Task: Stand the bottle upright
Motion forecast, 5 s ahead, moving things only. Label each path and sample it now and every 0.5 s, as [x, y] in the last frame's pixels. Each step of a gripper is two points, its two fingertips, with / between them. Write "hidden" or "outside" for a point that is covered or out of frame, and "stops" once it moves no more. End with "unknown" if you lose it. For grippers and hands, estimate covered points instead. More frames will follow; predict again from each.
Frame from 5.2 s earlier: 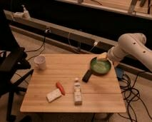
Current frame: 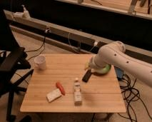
white carton-shaped bottle: [78, 93] [78, 93] [78, 93] [78, 93] [78, 93] [78, 93] [77, 93] [76, 93] [76, 93] [75, 94] [74, 94]
robot's right gripper: [85, 70]/[95, 72] [85, 69]/[94, 71] [82, 73]/[97, 76] [77, 75]/[92, 76] [77, 74]/[87, 77] [77, 79]/[85, 80] [75, 79]/[84, 80] [72, 79]/[86, 81] [70, 80]/[84, 82] [66, 83]/[79, 85] [69, 84]/[77, 85]

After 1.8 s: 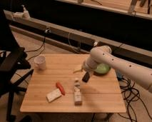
white carton-shaped bottle: [78, 93] [78, 93] [78, 93] [77, 93] [76, 93] [75, 94] [74, 94] [74, 94] [73, 95] stops
robot's right gripper: [75, 73]/[88, 76] [78, 77]/[86, 78] [76, 79]/[84, 80] [73, 78]/[86, 80] [71, 80]/[85, 81] [68, 82]/[82, 83] [68, 84]/[78, 85] [69, 85]/[76, 86] [71, 85]/[75, 85] [71, 84]/[76, 84] [68, 84]/[73, 84]

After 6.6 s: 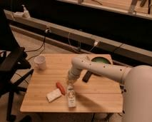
white carton-shaped bottle: [71, 95] [72, 89] [73, 83] [75, 76] [75, 75] [75, 74] [75, 74] [74, 73] [74, 69] [74, 65] [74, 62]
robot's right gripper: [68, 84]/[72, 84] [70, 79]/[71, 79] [74, 70]/[75, 70] [74, 64]/[76, 64] [72, 66]/[77, 66] [72, 64]/[77, 64] [72, 64]/[77, 64] [73, 62]/[74, 62] [73, 58]/[74, 58] [73, 50]/[74, 49] [70, 51]/[75, 50]

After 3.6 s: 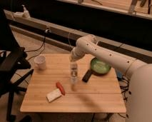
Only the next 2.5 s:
white carton-shaped bottle: [74, 72] [74, 68] [74, 65] [74, 61] stops
robot's right gripper: [73, 62]/[74, 61] [74, 56]/[75, 56] [72, 49]/[74, 49] [70, 51]/[75, 50] [68, 52]/[73, 50] [72, 51]/[73, 51]

